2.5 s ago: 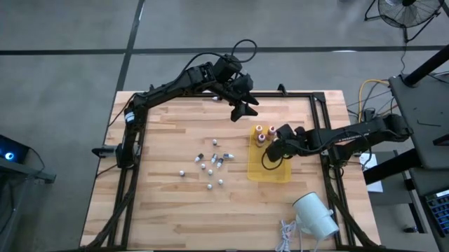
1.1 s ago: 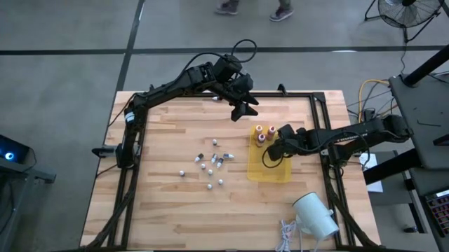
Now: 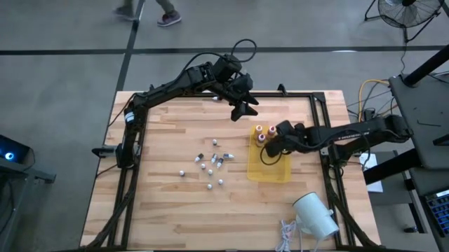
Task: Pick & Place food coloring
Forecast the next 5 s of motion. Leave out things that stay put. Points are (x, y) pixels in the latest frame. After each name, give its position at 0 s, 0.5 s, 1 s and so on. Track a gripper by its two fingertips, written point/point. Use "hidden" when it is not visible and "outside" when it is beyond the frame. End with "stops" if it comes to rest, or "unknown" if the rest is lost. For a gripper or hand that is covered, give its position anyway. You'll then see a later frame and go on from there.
robot's left gripper: (257, 105)/(258, 114) (247, 113)/(248, 121) (242, 117)/(241, 119) (239, 113)/(239, 113) (233, 111)/(233, 111) (220, 114)/(220, 114) (214, 110)/(214, 110) (216, 117)/(216, 117) (210, 125)/(210, 125) (204, 125)/(204, 125) (203, 125)/(203, 125)
robot's right gripper: (270, 139)/(279, 134) (262, 135)/(269, 127) (252, 143)/(256, 135) (250, 140)/(254, 133) (248, 135)/(253, 128) (246, 129)/(250, 122) (246, 123)/(247, 120) (243, 127)/(243, 127) (226, 135)/(226, 135) (224, 133)/(224, 133) (229, 133)/(231, 129)

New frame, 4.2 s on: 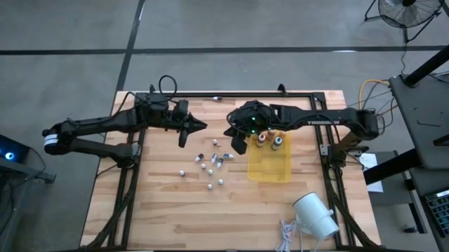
robot's left gripper: (207, 126)/(207, 126) (203, 126)/(203, 126) (203, 124)/(203, 126) (204, 122)/(206, 130) (208, 123)/(211, 132) (212, 130)/(213, 139) (214, 134)/(215, 143) (215, 136)/(216, 145) (215, 137)/(216, 145) (215, 137)/(217, 144) (214, 140)/(214, 142)
robot's right gripper: (224, 133)/(224, 133) (226, 134)/(226, 133) (232, 134)/(234, 129) (241, 128)/(243, 121) (257, 120)/(261, 112) (266, 125)/(269, 118) (276, 123)/(279, 116) (290, 119)/(292, 111) (294, 116)/(297, 109) stops

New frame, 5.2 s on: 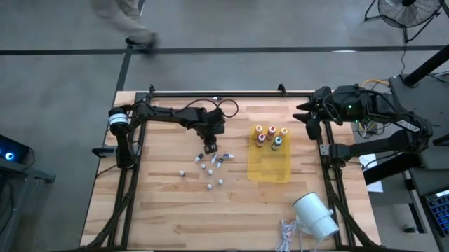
small white-capped food coloring bottle: hidden (232, 132) (238, 136) (248, 142) (258, 148) (260, 153) (259, 153) hidden hidden hidden hidden
robot's left gripper: (214, 140)/(215, 141) (225, 130)/(226, 132) (240, 135)/(240, 137) (252, 145)/(252, 146) (260, 150)/(260, 152) (260, 154)/(260, 156) (259, 155)/(259, 156) (254, 155)/(254, 157) (254, 156)/(254, 157) (259, 155)/(258, 156) (260, 153)/(260, 155)
robot's right gripper: (293, 116)/(296, 109) (294, 116)/(297, 109) (299, 115)/(303, 108) (300, 114)/(303, 107) (305, 113)/(309, 106) stops

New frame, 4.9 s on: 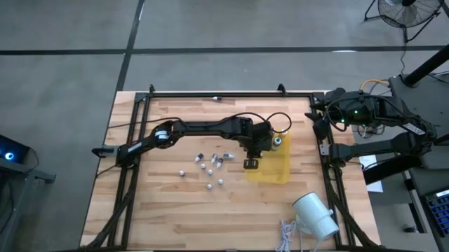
small white-capped food coloring bottle: hidden (257, 141) (255, 139) (256, 129) (256, 119) stops
robot's left gripper: (260, 154)/(260, 156) (260, 142)/(259, 144) (255, 141)/(255, 143) (258, 129)/(258, 131) (258, 116)/(258, 118) (258, 117)/(258, 119) stops
robot's right gripper: (305, 114)/(309, 108) (301, 117)/(305, 110) (292, 123)/(296, 116) (288, 119)/(291, 111) (277, 117)/(279, 110) (267, 124)/(269, 116) (266, 125)/(269, 117) (263, 126)/(267, 114) (259, 127)/(262, 115) (259, 125)/(261, 115) (265, 131)/(267, 121)

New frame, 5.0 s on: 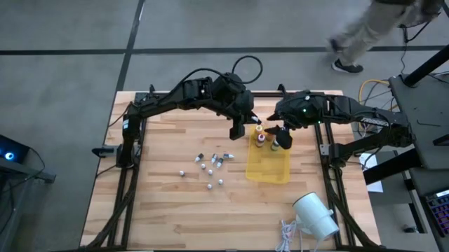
small white-capped food coloring bottle: (254, 118) (257, 130) (260, 140) (259, 149) (258, 149) hidden hidden hidden hidden hidden hidden
robot's left gripper: (256, 119)/(256, 121) (259, 131)/(259, 133) (261, 141)/(261, 143) (260, 153)/(260, 154) (257, 150)/(257, 151) (255, 152)/(254, 153) (257, 151)/(256, 153) (261, 153)/(261, 155) (259, 155)/(259, 157) (256, 156)/(256, 158) (255, 156)/(255, 157)
robot's right gripper: (265, 131)/(267, 121) (281, 121)/(285, 112) (288, 113)/(294, 105) (289, 115)/(294, 107) (288, 115)/(294, 107) (288, 115)/(294, 107) (293, 114)/(299, 105) (305, 108)/(311, 100) stops

